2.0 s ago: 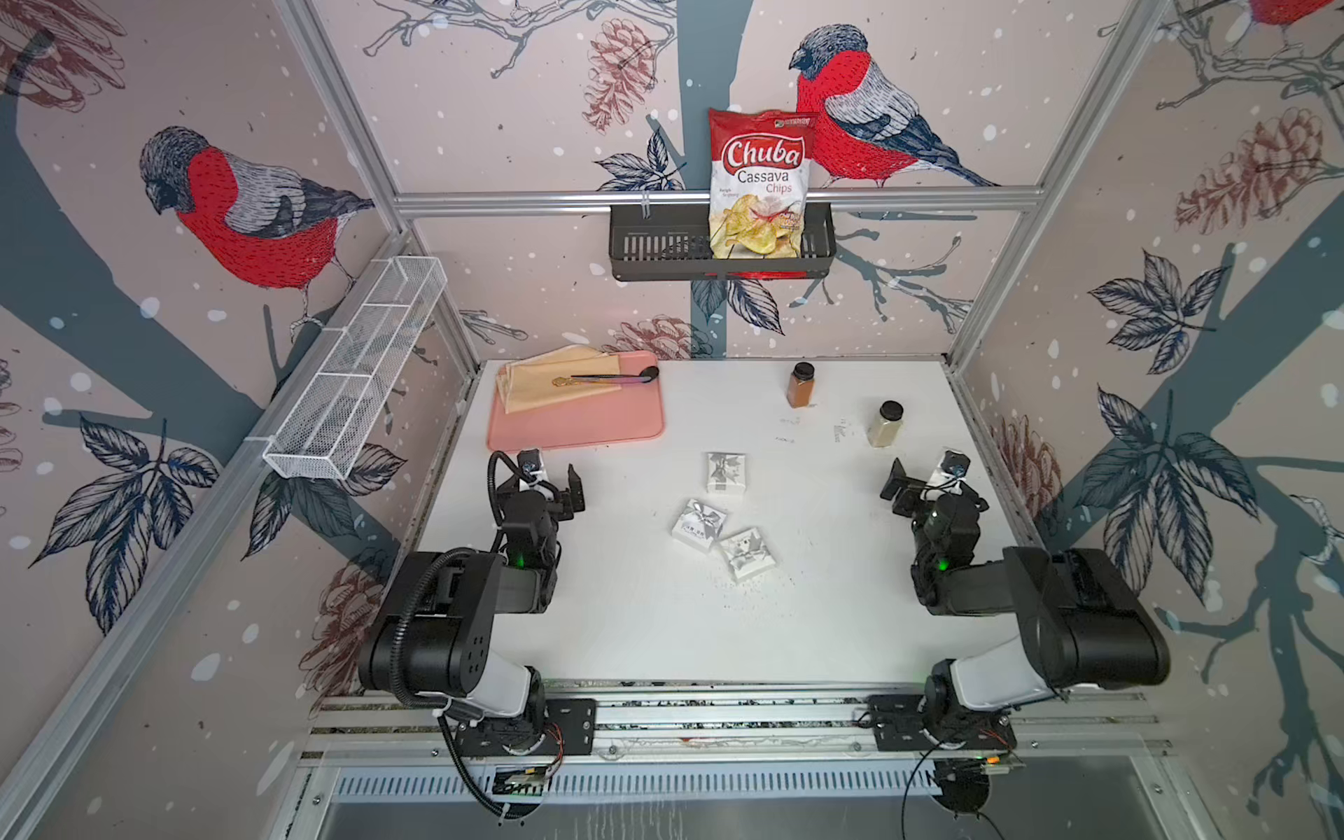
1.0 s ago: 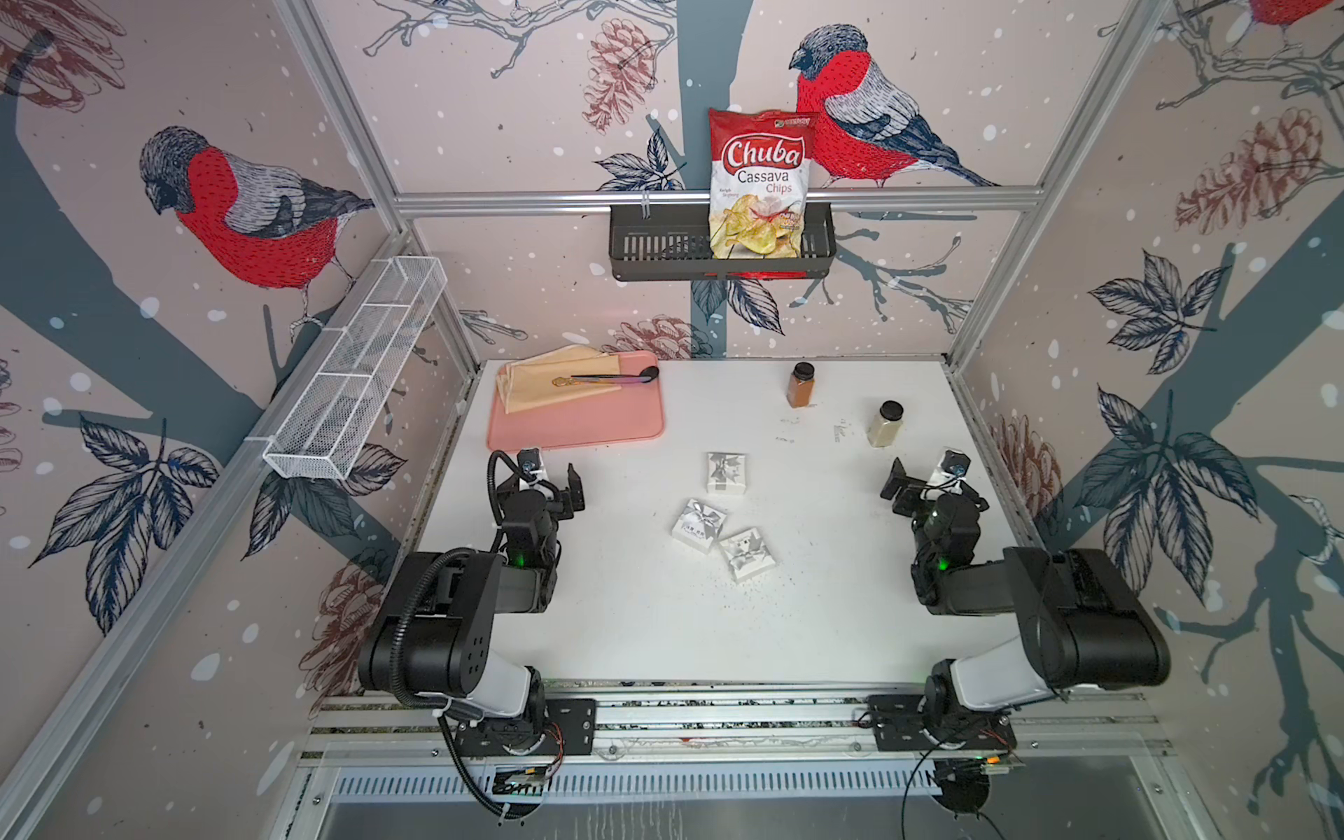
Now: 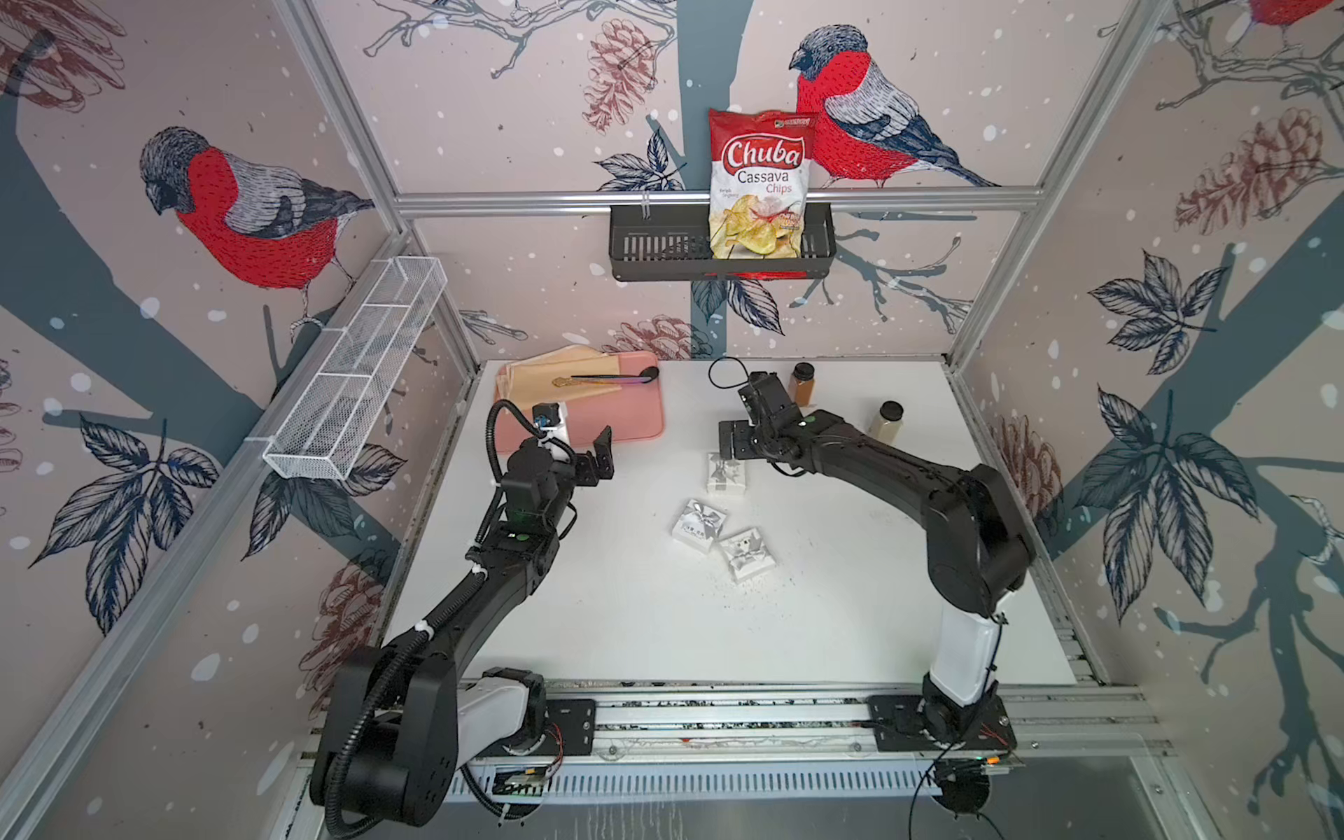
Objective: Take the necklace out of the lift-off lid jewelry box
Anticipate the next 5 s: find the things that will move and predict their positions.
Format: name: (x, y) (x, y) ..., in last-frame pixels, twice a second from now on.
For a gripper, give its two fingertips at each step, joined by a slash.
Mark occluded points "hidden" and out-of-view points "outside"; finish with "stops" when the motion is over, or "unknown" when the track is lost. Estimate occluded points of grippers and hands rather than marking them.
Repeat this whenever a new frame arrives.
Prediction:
white box lid with silver bow: (725, 470) (725, 470) hidden hidden hidden hidden hidden hidden (733, 422) stops
white jewelry box base: (725, 477) (725, 477) (725, 477) (725, 477) (725, 477) (725, 477) (725, 477) (726, 459) (728, 425) stops
robot's left gripper: (559, 429)/(608, 429) (566, 431)/(615, 433) (570, 429)/(618, 432) (570, 429)/(618, 432) (572, 431)/(620, 435) (575, 431)/(622, 436) (575, 431)/(622, 437) (585, 432)/(630, 439) (641, 423)/(667, 436) (685, 407)/(690, 419) (711, 410)/(712, 438)
robot's right gripper: (723, 437)/(770, 435) (704, 463)/(749, 462) (700, 472)/(746, 470) (705, 473)/(747, 472) (710, 473)/(746, 472) (710, 471)/(747, 469) (711, 471)/(746, 468) (717, 463)/(751, 459) (731, 421)/(754, 421) (732, 417)/(737, 405) (734, 423)/(734, 409)

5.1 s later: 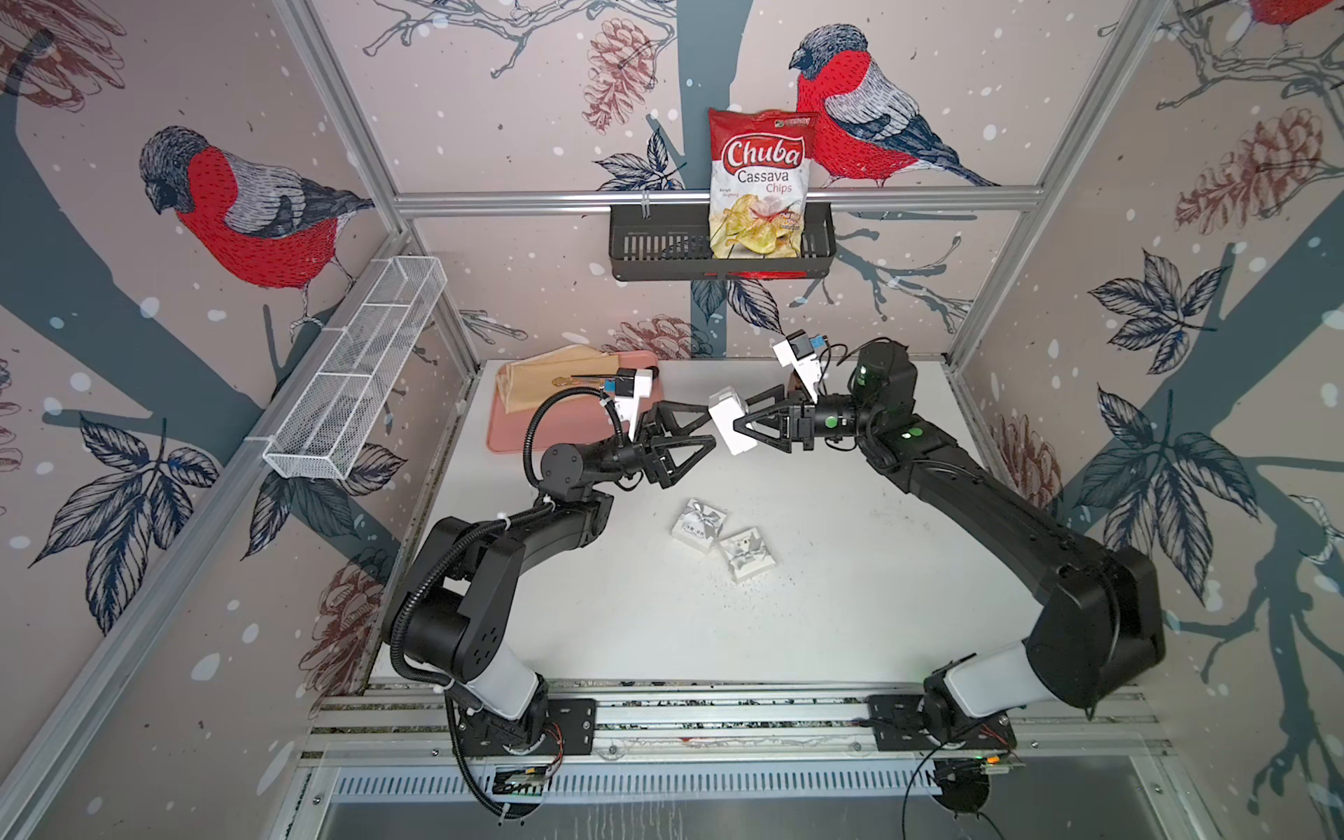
white box lid with silver bow: (737, 418) (737, 421) (738, 423) (741, 426) (760, 421) (786, 440) (814, 465) (819, 477) stops
robot's right gripper: (734, 424)/(734, 410) (734, 430)/(732, 415) (733, 432)/(732, 415) (737, 435)/(737, 416) (755, 430)/(755, 412) (783, 410)/(799, 407) (803, 457)/(832, 465) (810, 464)/(845, 471) (774, 421)/(783, 417) (748, 430)/(747, 420) (740, 432)/(738, 426)

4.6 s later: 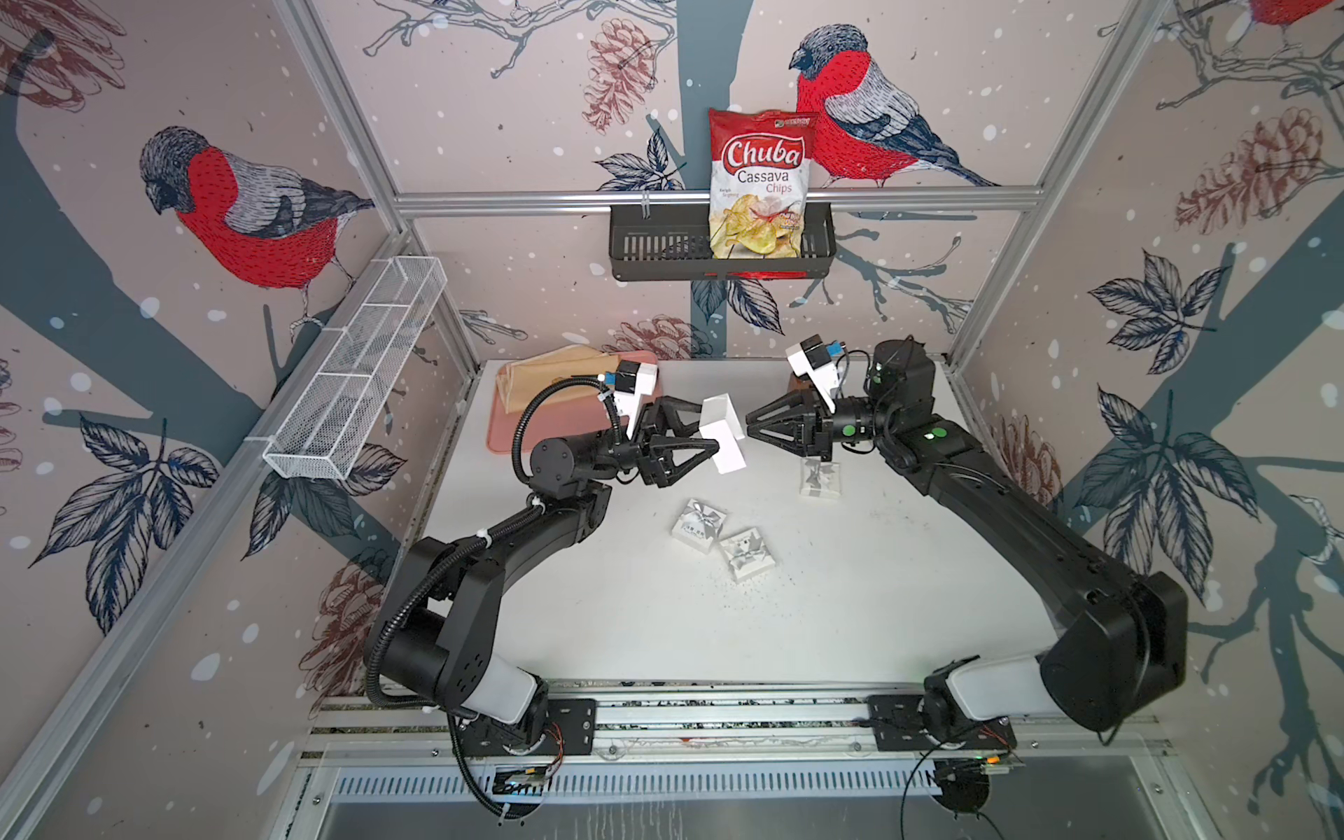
white jewelry box base: (722, 433) (722, 436) (732, 433) (743, 427) (762, 468) (765, 483) stops
grey foam insert: hidden hidden hidden (752, 424) (764, 466) (766, 480) (766, 483) (764, 481) (764, 481) (762, 479) (754, 467)
robot's left gripper: (719, 414)/(716, 443) (718, 415)/(715, 446) (718, 415)/(717, 445) (710, 411)/(720, 438) (682, 420)/(709, 440) (678, 431)/(706, 452) (682, 439)/(707, 458) (685, 443)/(708, 463) (688, 444)/(710, 465) (693, 453)/(714, 472) (702, 461)/(721, 478)
robot's right gripper: (748, 430)/(747, 420) (737, 433)/(736, 428) (735, 427)/(735, 426) (764, 423)/(765, 423) (781, 474)/(782, 474) (781, 481)/(783, 481) (763, 476)/(777, 473) (758, 486)/(773, 482) (761, 488)/(774, 485) (762, 484)/(765, 483) (755, 472)/(757, 472)

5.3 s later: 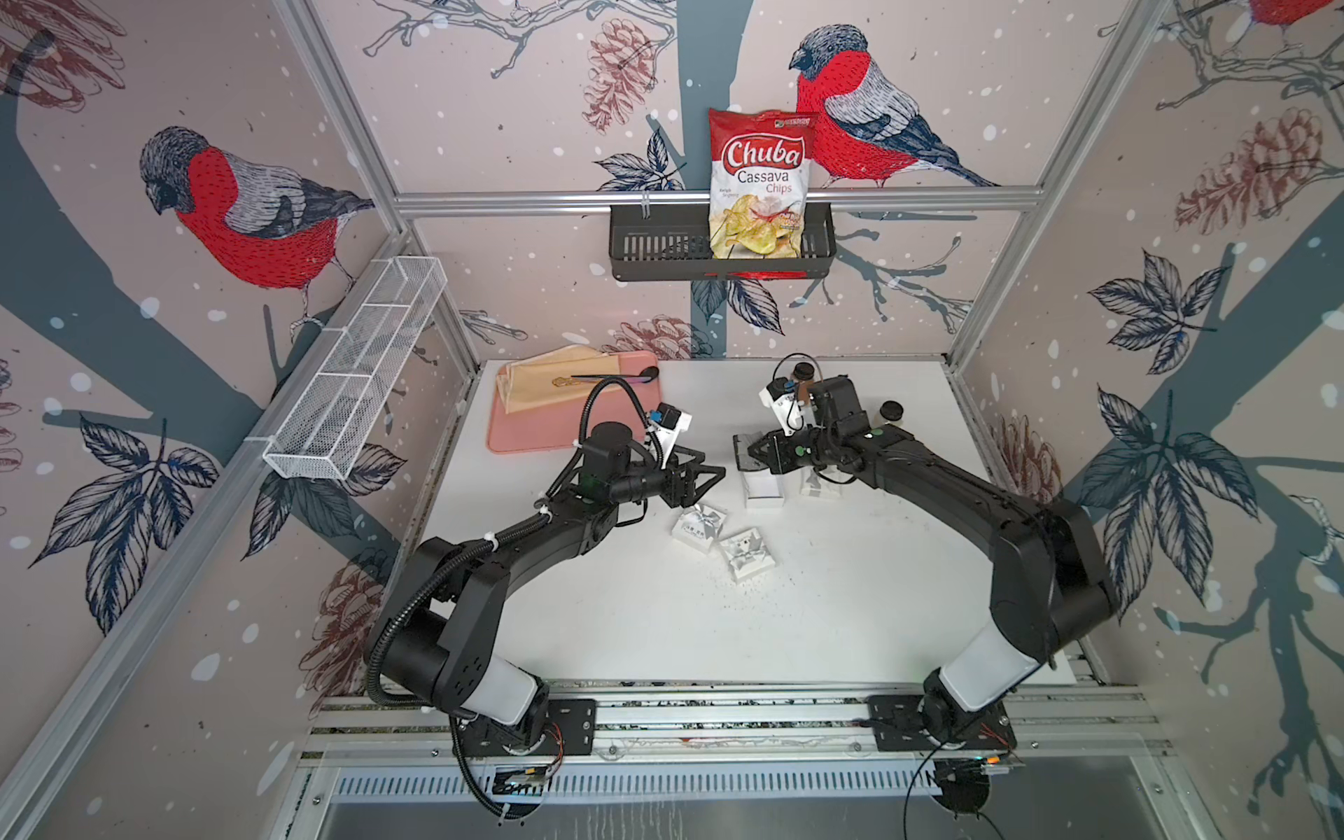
grey foam insert: (748, 454) (730, 424) (725, 416) (725, 414) (725, 412) (727, 418) (728, 424) (729, 429) (729, 430) (729, 437) (733, 441)
robot's left gripper: (705, 456)/(724, 472) (720, 444)/(734, 459) (726, 435)/(732, 440) (727, 435)/(728, 435) (719, 438)/(720, 439) (723, 439)/(724, 440) (724, 446)/(725, 447) (726, 452)/(726, 453) (723, 452)/(724, 453) (725, 459)/(725, 460) (729, 464)/(730, 466)
robot's right gripper: (749, 451)/(752, 451) (738, 419)/(740, 418) (734, 417)/(737, 416) (732, 419)/(738, 417) (737, 438)/(744, 434) (736, 446)/(743, 441) (738, 450)/(743, 445) (737, 454)/(739, 448) stops

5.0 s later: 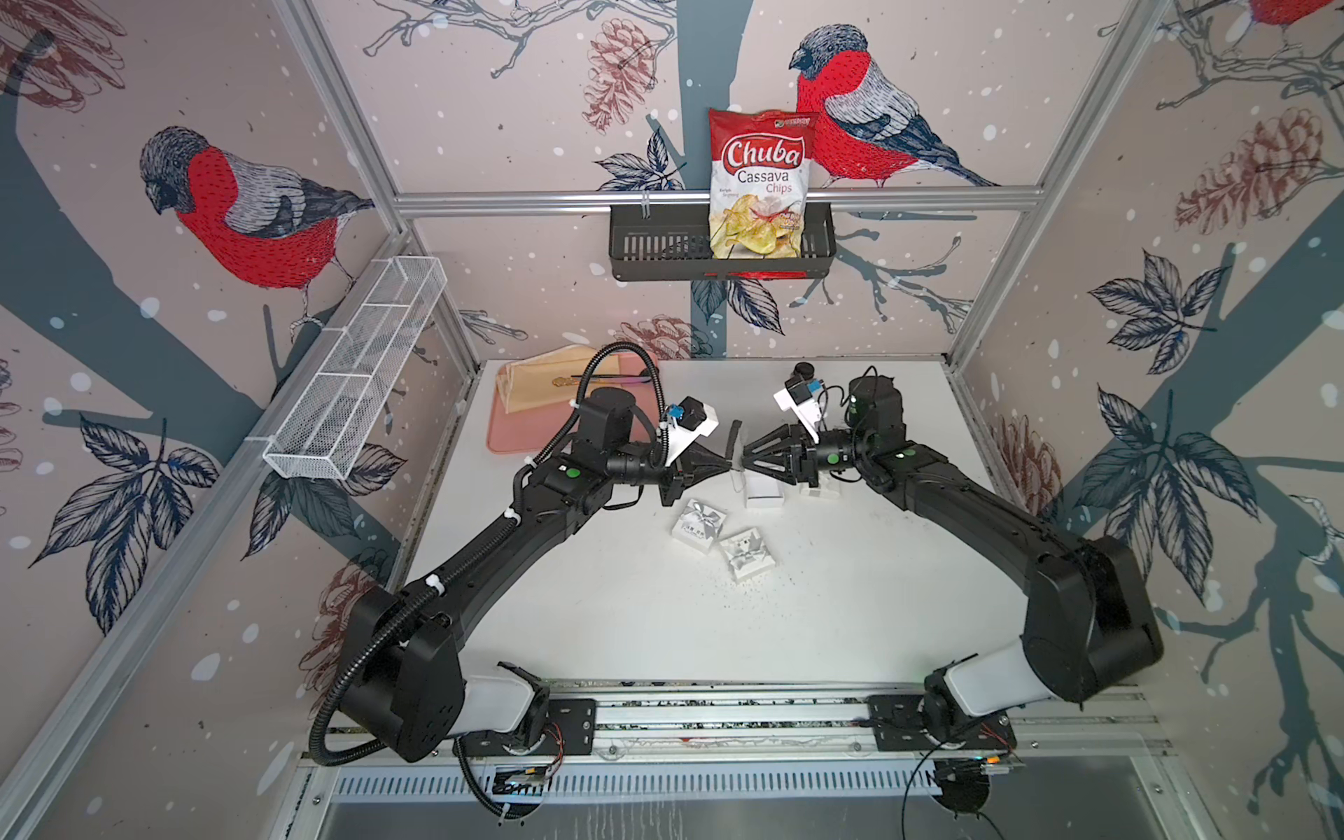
grey foam insert: (733, 441) (737, 435) (731, 431) (731, 430) (733, 431) (733, 432) (745, 437) (751, 454) (762, 472) (764, 478) (716, 460)
thin silver necklace: (735, 468) hidden hidden hidden hidden hidden hidden (748, 445) (748, 434) (747, 416) (723, 400)
robot's left gripper: (729, 464)/(730, 466) (725, 453)/(725, 454) (710, 446)/(710, 447) (710, 444)/(711, 445) (712, 445)/(713, 446) (712, 446)/(713, 447) (716, 443)/(717, 445) (727, 467)/(728, 469) (737, 482)/(737, 483) (743, 492)/(744, 494) (698, 483)/(699, 484)
robot's right gripper: (744, 462)/(743, 453) (747, 465)/(746, 455) (756, 457)/(757, 444) (744, 462)/(744, 447) (737, 457)/(738, 442) (731, 455)/(732, 452) (740, 452)/(740, 452) (747, 433)/(747, 432) (747, 410)/(747, 409) (748, 376)/(748, 376) (730, 363)/(730, 363)

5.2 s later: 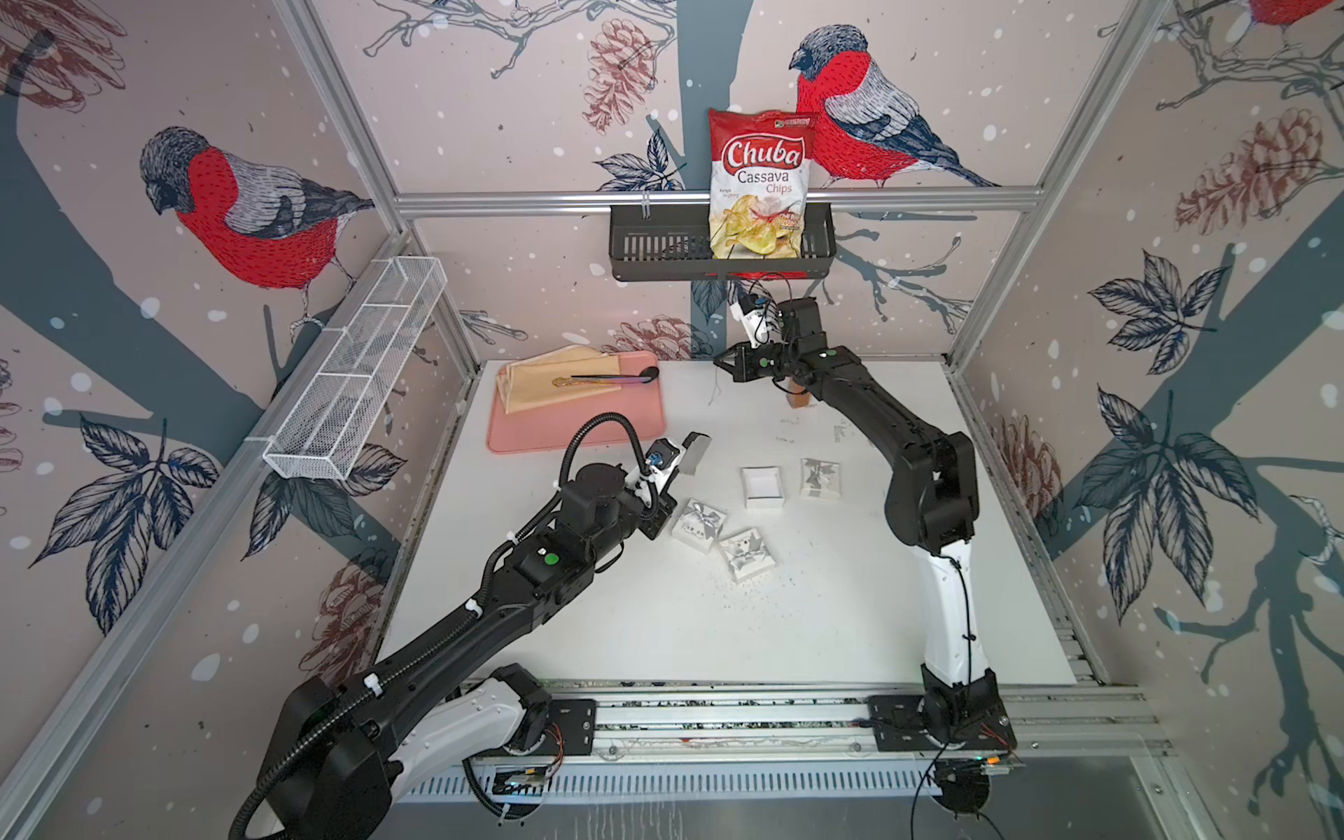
grey foam insert: (693, 451) (687, 445) (691, 447) (699, 450) (712, 449) (730, 441) (741, 451) (742, 459) (745, 466) stops
thin silver necklace: (712, 393) (710, 403) (729, 424) (742, 429) stops
robot's left gripper: (675, 470)/(676, 472) (666, 462)/(667, 463) (674, 465)/(676, 466) (682, 469)/(683, 470) (691, 468)/(693, 469) (713, 451)/(714, 452) (720, 466)/(721, 467) (722, 472)/(723, 473) stops
robot's right gripper: (713, 360)/(714, 359) (712, 376)/(712, 376) (750, 408)/(751, 408) (779, 427)/(782, 427) (789, 430)/(805, 431) (767, 434)/(780, 428) (764, 438)/(766, 422) (748, 443)/(748, 438) (755, 451)/(755, 435) (752, 469)/(750, 457) (755, 466)/(754, 461)

